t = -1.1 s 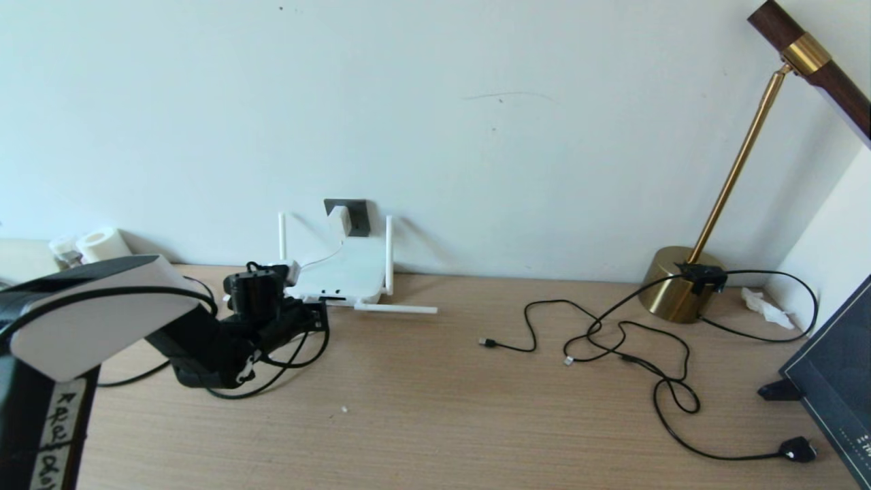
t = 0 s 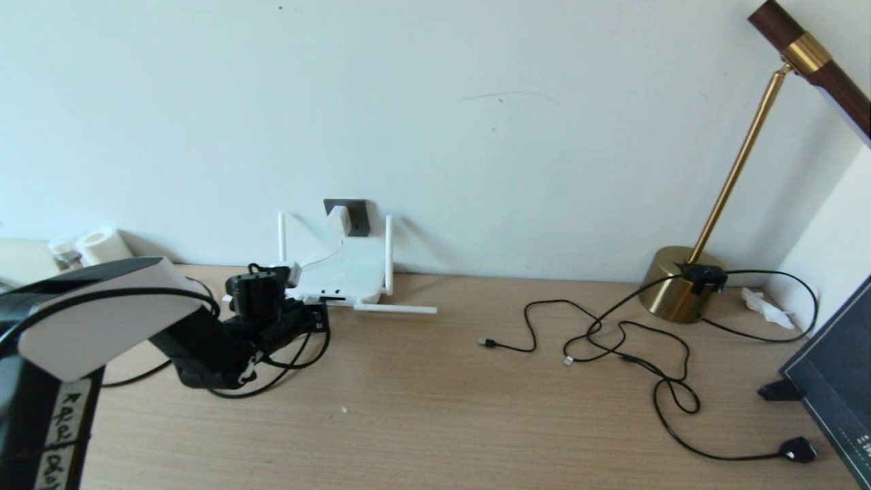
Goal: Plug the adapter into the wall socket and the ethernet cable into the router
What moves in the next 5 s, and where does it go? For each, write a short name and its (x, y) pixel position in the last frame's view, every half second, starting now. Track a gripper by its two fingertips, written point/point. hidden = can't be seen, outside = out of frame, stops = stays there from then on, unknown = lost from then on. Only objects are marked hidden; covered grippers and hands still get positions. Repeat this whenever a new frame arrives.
black robot gripper: (317, 304)/(327, 305) (318, 303)/(327, 304) (318, 302)/(328, 304) (318, 301)/(328, 303) (318, 301)/(328, 302) (315, 300)/(328, 301) (313, 300)/(328, 300) (307, 299)/(333, 300) (294, 284)/(335, 285) (254, 240)/(292, 236) (39, 284)/(54, 293)

